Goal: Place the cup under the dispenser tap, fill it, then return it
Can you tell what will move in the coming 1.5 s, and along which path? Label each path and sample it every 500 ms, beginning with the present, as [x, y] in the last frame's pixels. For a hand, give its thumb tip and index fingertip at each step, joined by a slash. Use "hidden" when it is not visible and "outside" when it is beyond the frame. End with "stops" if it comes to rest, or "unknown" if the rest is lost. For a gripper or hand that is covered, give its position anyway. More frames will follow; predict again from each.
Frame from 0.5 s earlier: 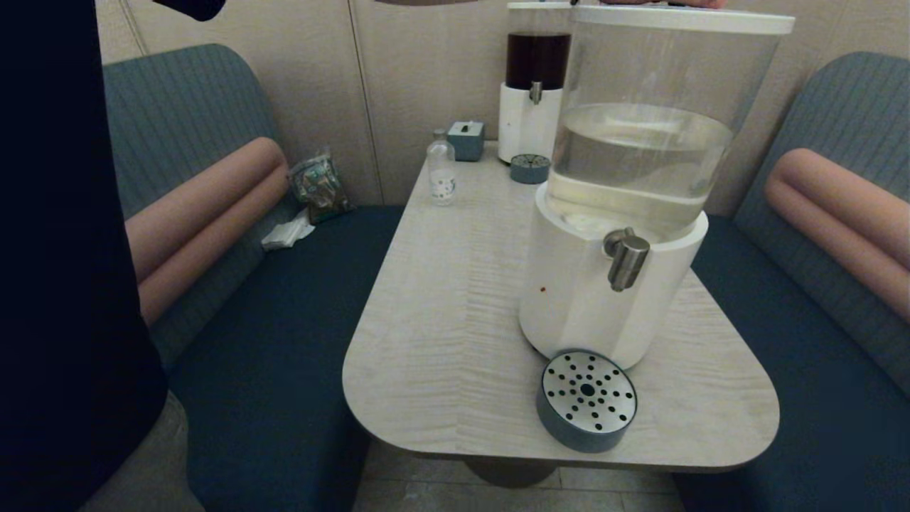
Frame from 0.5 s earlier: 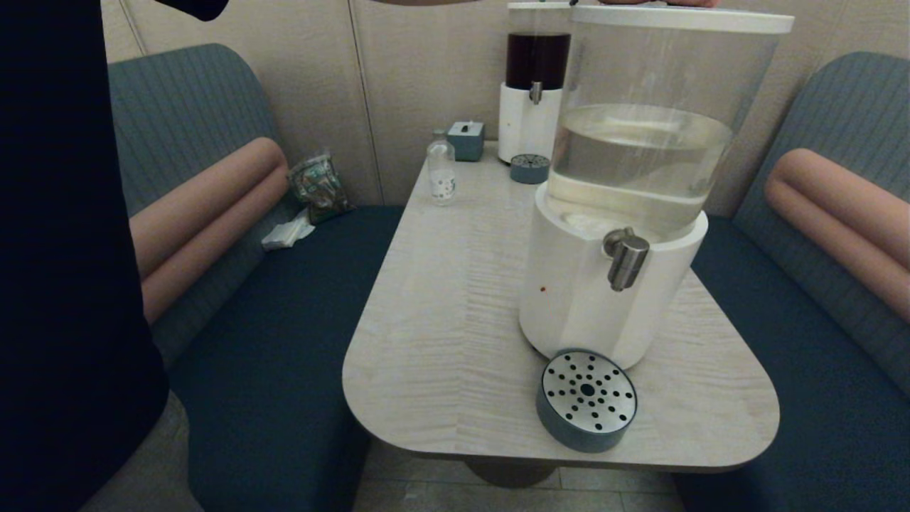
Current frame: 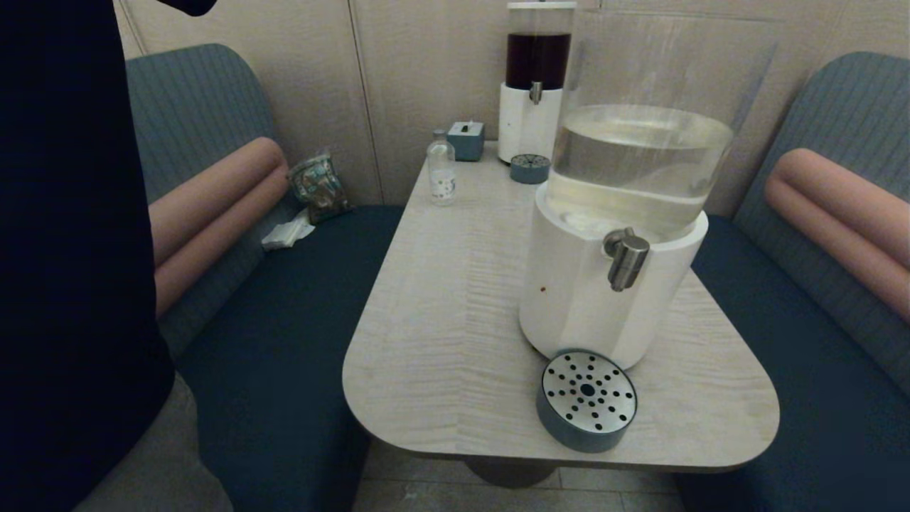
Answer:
hand on the left: outside outside [307, 81]/[313, 50] [295, 98]/[307, 66]
hand on the right: outside outside [643, 17]/[687, 16] [661, 14]/[704, 13]

